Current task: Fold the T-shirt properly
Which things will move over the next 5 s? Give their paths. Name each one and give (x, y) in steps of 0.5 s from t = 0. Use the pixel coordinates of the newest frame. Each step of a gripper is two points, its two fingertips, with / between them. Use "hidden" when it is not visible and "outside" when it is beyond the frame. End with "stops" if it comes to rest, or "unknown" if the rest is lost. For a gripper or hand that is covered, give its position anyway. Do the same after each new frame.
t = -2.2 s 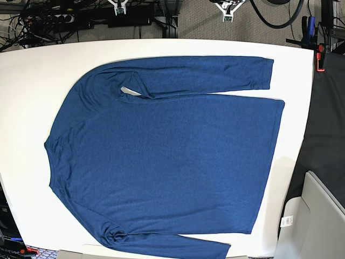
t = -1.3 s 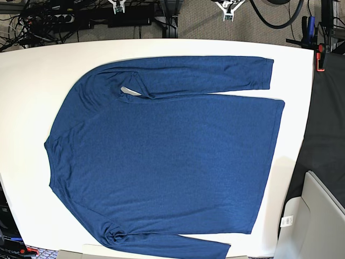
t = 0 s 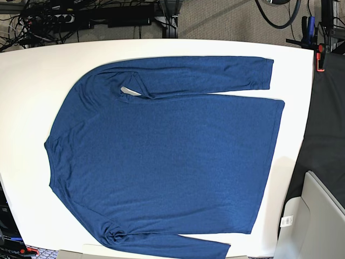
robot's left gripper: outside (260, 30)/(260, 30) (259, 59)/(259, 59) (270, 63)/(255, 62) (272, 60)/(261, 65) (269, 55)/(258, 61) (263, 61)/(256, 67) (257, 60)/(257, 60) (259, 64)/(259, 64) stops
robot's right gripper: outside (52, 18)/(51, 18) (47, 48)/(46, 48) (49, 65)/(39, 65) (40, 73)/(30, 73) (41, 72)/(31, 72) (41, 72)/(31, 72) (60, 66)/(49, 68) (59, 78)/(45, 75) (79, 88)/(67, 83) (83, 94)/(83, 94)

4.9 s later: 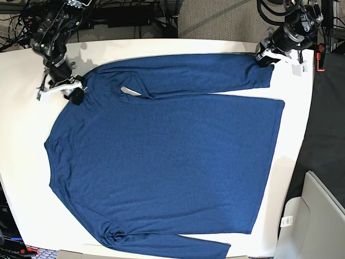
blue long-sleeved T-shirt: (162, 152) (159, 144) (153, 146) (151, 158) (151, 158) (151, 158) (151, 157) (153, 154) (156, 149) (155, 166) (156, 170)
robot's left gripper: (259, 64)/(259, 64) (265, 50)/(265, 50) (269, 71)/(269, 71) (274, 120)/(274, 120) (273, 108)/(270, 111) (278, 83)/(272, 89) (260, 92)/(254, 99) (266, 88)/(265, 88) (266, 76)/(266, 76) (270, 123)/(270, 123) (262, 143)/(262, 143)
robot's right gripper: (84, 97)/(79, 94) (73, 69)/(72, 69) (69, 76)/(68, 76) (68, 111)/(68, 111) (71, 111)/(70, 110) (71, 110)/(70, 110) (71, 110)/(70, 110) (66, 100)/(66, 99) (70, 89)/(70, 89) (63, 139)/(63, 139) (65, 164)/(65, 163)

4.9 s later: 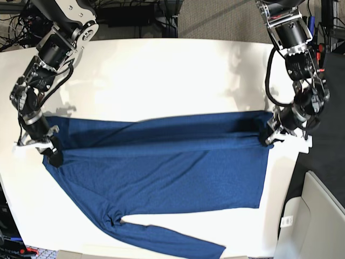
blue long-sleeved T-shirt: (156, 170) (156, 170) (156, 170) (156, 170) (156, 170) (156, 170) (156, 170) (156, 170) (156, 170) (156, 170) (159, 163)
robot's left gripper: (262, 141)/(262, 141) (264, 133)/(260, 138) (272, 107)/(267, 113) (259, 116)/(256, 123) (253, 119)/(253, 121) (257, 122)/(257, 122) (257, 121)/(257, 122) (257, 121)/(257, 122) (257, 121)/(257, 122) (257, 121)/(257, 121) (268, 116)/(267, 117)
robot's right gripper: (62, 164)/(62, 163) (66, 157)/(61, 152) (59, 127)/(55, 123) (58, 125)/(54, 121) (61, 125)/(57, 121) (67, 131)/(64, 126) (59, 125)/(56, 120) (50, 120)/(45, 117) (54, 125)/(48, 118) (58, 128)/(53, 121) (57, 119)/(56, 118)

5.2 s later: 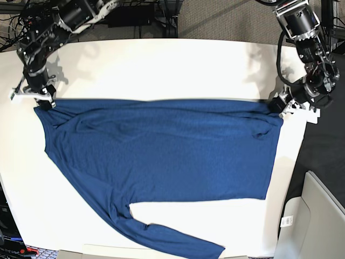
blue long-sleeved T-shirt: (161, 159) (161, 146) (161, 132) (161, 124) (161, 124) (161, 124) (161, 124) (161, 124) (161, 124) (161, 124) (158, 121)
robot's left gripper: (271, 110)/(271, 110) (272, 79)/(271, 79) (271, 72)/(271, 72) (281, 67)/(277, 70) (287, 105)/(283, 109) (272, 143)/(267, 148) (275, 150)/(266, 157) (275, 158)/(267, 165) (263, 154)/(254, 160) (258, 155)/(258, 155) (270, 154)/(269, 154)
robot's right gripper: (52, 108)/(51, 107) (42, 81)/(42, 80) (43, 72)/(40, 69) (43, 74)/(40, 70) (23, 72)/(19, 68) (20, 115)/(13, 109) (47, 154)/(39, 150) (47, 163)/(40, 159) (48, 163)/(41, 159) (48, 167)/(41, 163) (61, 173)/(53, 170)

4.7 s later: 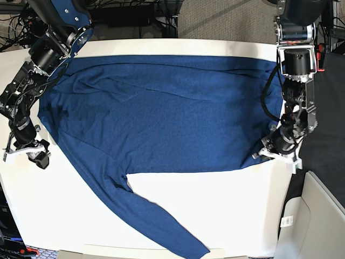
blue long-sleeved T-shirt: (161, 124) (156, 120) (154, 118) (154, 118) (154, 118) (150, 114) (148, 111) stops
robot's left gripper: (262, 157)/(262, 157) (274, 148)/(273, 148) (270, 134)/(269, 135) (269, 135)/(269, 135) (267, 134)/(266, 134) (271, 129)/(270, 129) (273, 112)/(273, 112) (272, 103)/(267, 104) (272, 98)/(264, 100) (272, 100)/(264, 103) (272, 108)/(265, 111)
robot's right gripper: (49, 165)/(42, 161) (63, 181)/(55, 178) (78, 170)/(69, 167) (79, 160)/(70, 159) (85, 156)/(84, 156) (62, 131)/(62, 131) (50, 111)/(49, 111) (57, 144)/(56, 144) (70, 172)/(69, 172) (80, 165)/(71, 156) (108, 164)/(97, 159)

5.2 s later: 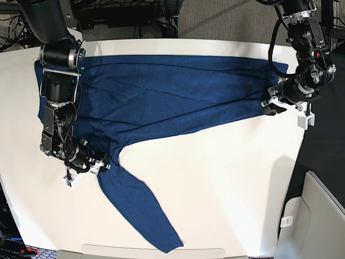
blue long-sleeved T-shirt: (149, 110) (149, 108) (150, 104) (150, 100) (149, 97) (148, 94) (148, 94) (148, 94) (148, 94) (148, 94) (150, 91)
robot's right gripper: (109, 162)/(98, 157) (98, 152)/(98, 152) (109, 111)/(108, 111) (97, 83)/(97, 83) (78, 80)/(78, 80) (66, 76)/(66, 76) (70, 113)/(58, 114) (106, 162)/(95, 162) (110, 170)/(97, 169) (120, 153)/(107, 153) (152, 150)/(151, 150)

